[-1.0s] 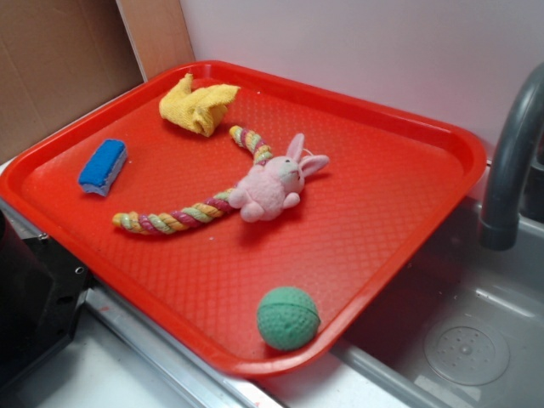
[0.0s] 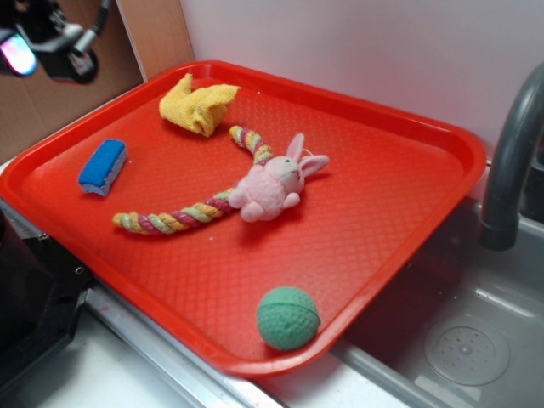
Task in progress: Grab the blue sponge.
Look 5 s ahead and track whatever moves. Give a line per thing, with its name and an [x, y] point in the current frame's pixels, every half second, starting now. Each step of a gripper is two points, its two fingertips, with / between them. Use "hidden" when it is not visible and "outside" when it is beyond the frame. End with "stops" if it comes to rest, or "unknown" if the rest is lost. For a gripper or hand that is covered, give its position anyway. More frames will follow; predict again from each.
blue sponge: [103, 167] [103, 167] [103, 167] [94, 167] [94, 161] [96, 163] [100, 167] stops
black robot gripper: [22, 71]/[66, 76] [55, 125]/[97, 131] [82, 168]/[122, 177] [81, 166]/[106, 177] [82, 160]/[102, 172] [72, 154]/[99, 166] [35, 142]/[72, 153] [19, 137]/[59, 147] [40, 139]/[78, 152] [71, 144]/[108, 157] [94, 161]/[130, 173]

